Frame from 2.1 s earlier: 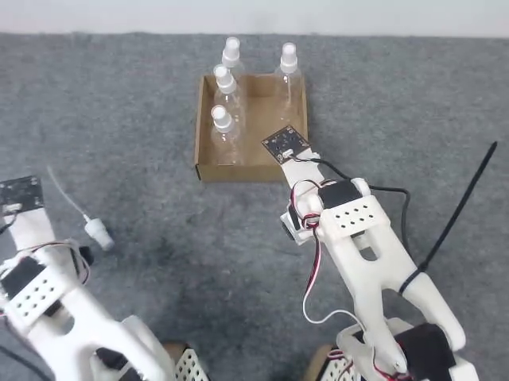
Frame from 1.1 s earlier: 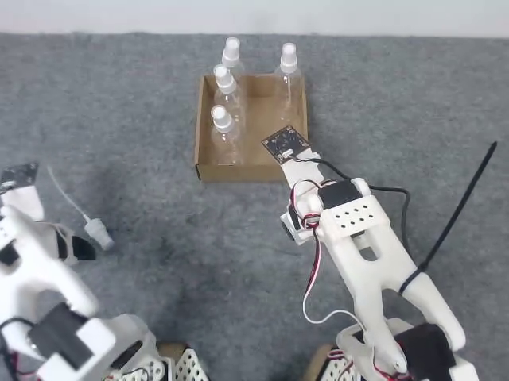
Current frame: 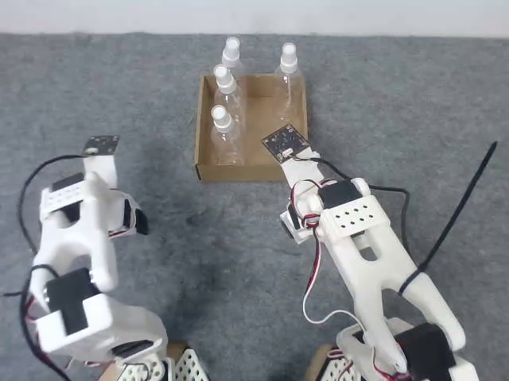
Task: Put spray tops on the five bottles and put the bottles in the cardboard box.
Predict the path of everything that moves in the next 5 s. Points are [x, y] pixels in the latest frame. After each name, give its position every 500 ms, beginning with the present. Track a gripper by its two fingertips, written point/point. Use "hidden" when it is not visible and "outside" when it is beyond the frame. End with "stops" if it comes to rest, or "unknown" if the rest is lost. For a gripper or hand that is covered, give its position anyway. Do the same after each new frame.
white spray top with dip tube: hidden [103, 235] [104, 233] [105, 231] [106, 230] [105, 228] [102, 227] [101, 226] [98, 229] [92, 239] [93, 240]
left gripper: [147, 234]/[118, 230] [147, 231]/[114, 224] [145, 224]/[114, 214] [144, 218]/[115, 207] [147, 219]/[118, 207] [137, 217]/[118, 208] [128, 214]/[116, 207] [126, 213]/[113, 207] [122, 214]/[109, 208] [118, 209]/[103, 206] [109, 200]/[93, 200]

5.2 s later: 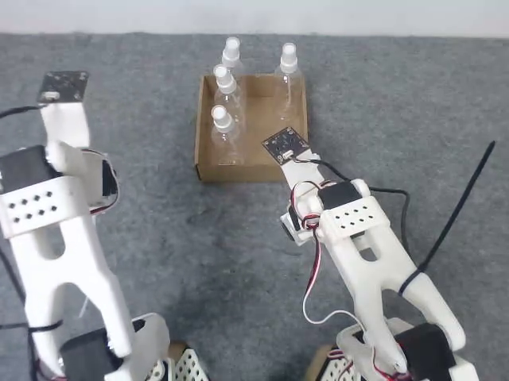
white spray top with dip tube: [93, 240] [113, 223] [137, 210] [147, 210] [150, 214] [148, 208] [139, 196] [136, 193] [136, 193] [137, 192] [139, 188]
left gripper: [105, 196]/[89, 197] [118, 181]/[102, 184] [139, 171]/[122, 176] [147, 170]/[130, 176] [148, 171]/[131, 178] [147, 168]/[130, 177] [140, 166]/[122, 177] [131, 166]/[113, 178] [124, 165]/[108, 179] [118, 165]/[104, 180] [117, 163]/[105, 179]
right gripper: [286, 225]/[317, 207] [286, 225]/[317, 207] [286, 225]/[317, 207] [287, 226]/[317, 208] [288, 228]/[318, 210] [288, 229]/[319, 210] [286, 233]/[318, 213] [280, 234]/[311, 212] [271, 232]/[301, 209] [264, 231]/[293, 207] [260, 233]/[288, 209]

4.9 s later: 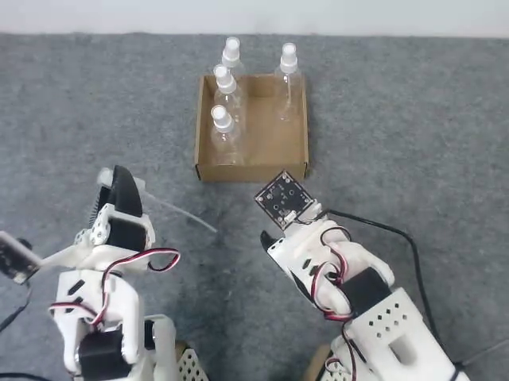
white spray top with dip tube: [138, 190] [141, 180] [149, 180] [157, 179] [166, 183] [176, 187] [189, 192] [208, 200] [226, 208] [238, 215] [243, 217]
left gripper: [117, 165]/[105, 181] [118, 156]/[107, 173] [126, 155]/[115, 172] [134, 154]/[122, 172] [144, 156]/[132, 173] [155, 159]/[143, 174] [171, 164]/[157, 178] [194, 171]/[178, 183] [216, 179]/[198, 189] [232, 189]/[213, 197] [251, 201]/[229, 206]
right gripper: [263, 231]/[292, 207] [247, 242]/[274, 217] [245, 242]/[273, 215] [244, 241]/[271, 212] [244, 241]/[271, 212] stops

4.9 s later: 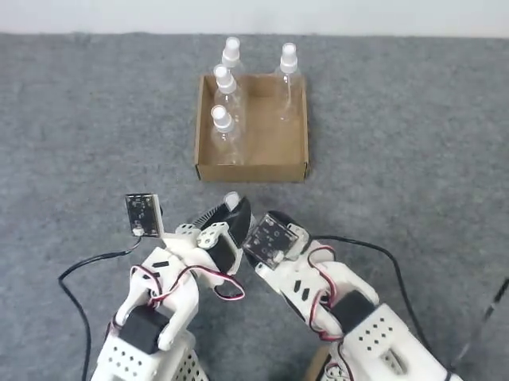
white spray top with dip tube: [248, 219] [224, 209] [233, 211] [242, 214] [251, 216] [251, 207] [252, 202] [257, 205] [264, 211] [271, 217] [282, 221]
clear plastic bottle: [274, 240] [274, 227] [274, 228] [274, 230] [274, 231] [273, 226] [273, 223] [273, 220] [269, 214] [265, 207] [278, 217]
left gripper: [246, 197]/[227, 202] [273, 215]/[238, 219] [261, 203]/[225, 209] [248, 191]/[212, 199] [236, 179]/[200, 189] [213, 170]/[179, 185] [212, 171]/[179, 187] [234, 183]/[199, 193] [238, 186]/[202, 196] [242, 189]/[205, 198] [189, 171]/[156, 190]
right gripper: [244, 240]/[269, 211] [243, 232]/[266, 204] [243, 230]/[267, 203] [243, 229]/[267, 202] [243, 228]/[268, 202] [242, 219]/[268, 194] [242, 214]/[269, 189] [243, 213]/[270, 189] [244, 212]/[271, 188] [244, 212]/[271, 188] [258, 217]/[284, 195]

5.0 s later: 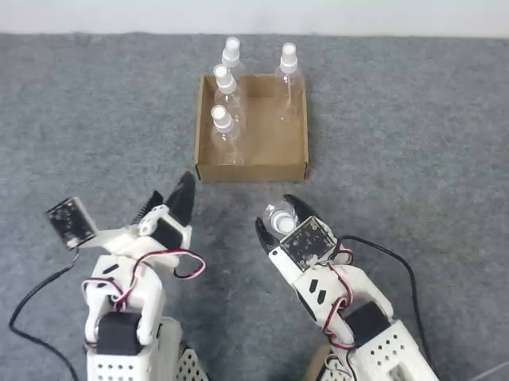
white spray top with dip tube: [282, 221] [282, 221] [293, 213] [301, 208] [305, 196] hidden hidden [262, 121] [284, 111] [282, 117] [282, 115]
clear plastic bottle: [278, 217] [278, 217] [290, 208] [299, 203] [301, 187] [289, 168] [275, 148] [266, 131] [282, 121] [282, 127] [282, 127]
left gripper: [189, 171]/[156, 190] [161, 171]/[143, 182] [150, 172]/[142, 175] stops
right gripper: [258, 217]/[284, 195] [258, 217]/[284, 195] [270, 208]/[297, 187] [276, 203]/[305, 181] [277, 188]/[310, 165] [265, 167]/[298, 145] [254, 149]/[284, 127] [247, 133]/[276, 112] [262, 118]/[295, 106] [260, 128]/[293, 115] [259, 127]/[294, 117]

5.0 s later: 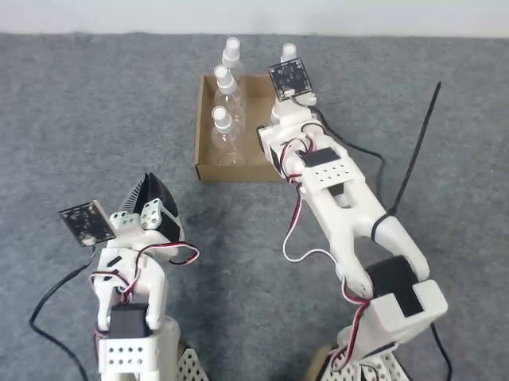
right gripper: [259, 127]/[294, 117] [259, 124]/[294, 114] [259, 123]/[294, 112] [259, 122]/[295, 112] [262, 124]/[299, 114] [266, 130]/[303, 119] [268, 136]/[304, 124] [269, 139]/[305, 128] [270, 143]/[306, 131] [275, 144]/[310, 132] [275, 144]/[311, 132]

